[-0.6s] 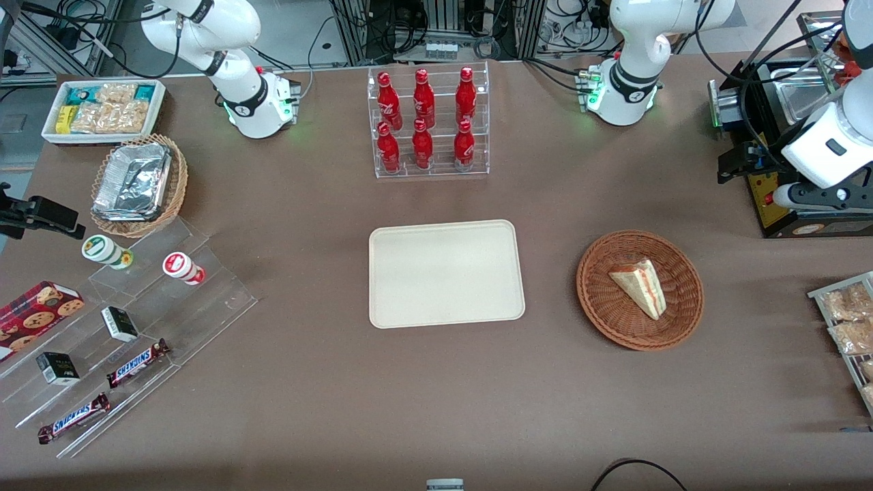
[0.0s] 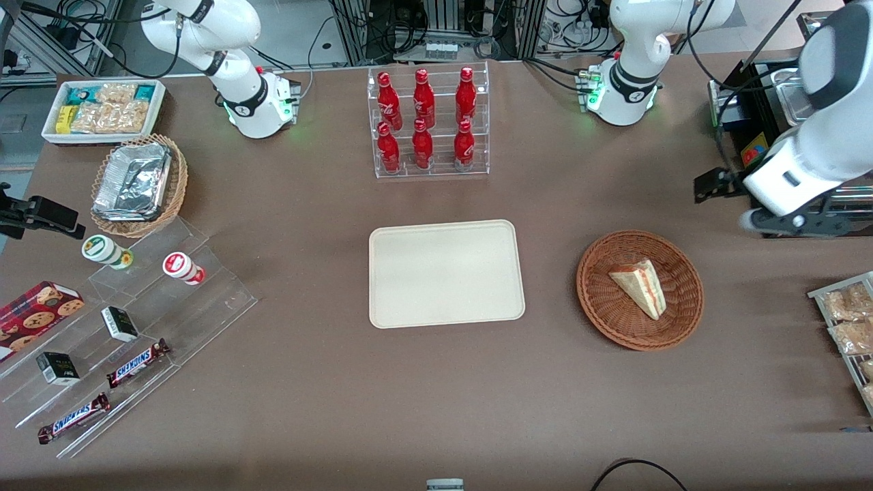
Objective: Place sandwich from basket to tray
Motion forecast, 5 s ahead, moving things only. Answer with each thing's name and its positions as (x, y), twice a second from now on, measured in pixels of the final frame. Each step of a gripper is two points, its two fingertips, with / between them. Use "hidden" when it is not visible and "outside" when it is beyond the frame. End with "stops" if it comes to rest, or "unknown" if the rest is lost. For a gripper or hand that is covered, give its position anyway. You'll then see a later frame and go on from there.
triangular sandwich: (640, 286) (640, 286) (640, 286) (640, 286) (640, 286) (640, 286) (641, 286) (631, 285) (543, 290) (478, 289) (453, 282)
gripper: (700, 198)/(752, 202) (657, 240)/(701, 244) (650, 258)/(689, 250) (634, 281)/(659, 255) (630, 282)/(654, 256) (626, 290)/(649, 264) (632, 276)/(642, 267) (634, 273)/(641, 269) (541, 275)/(548, 273) (466, 274)/(473, 272) (446, 265)/(453, 264)

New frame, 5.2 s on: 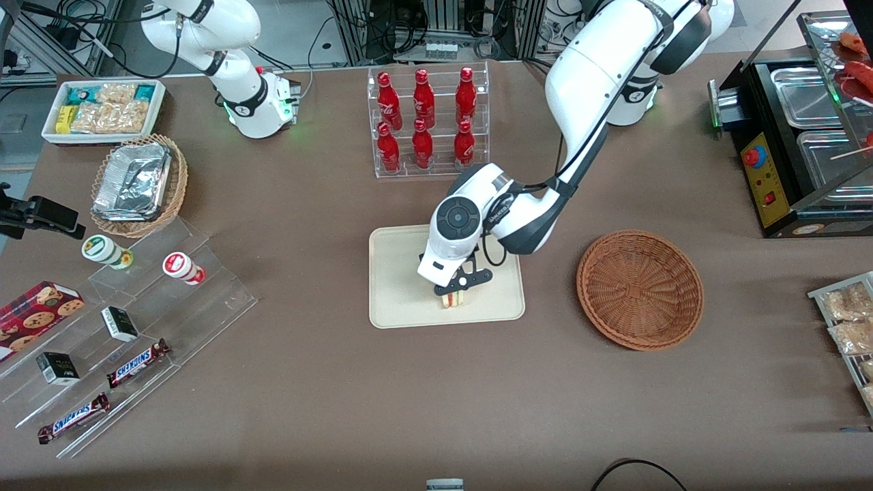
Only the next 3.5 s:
gripper: (444, 263)/(451, 261) (444, 261)/(450, 259) (434, 269)/(455, 260) (444, 272)/(484, 260) (546, 292)/(591, 285) (610, 266)/(659, 269) (678, 218)/(731, 227) unknown

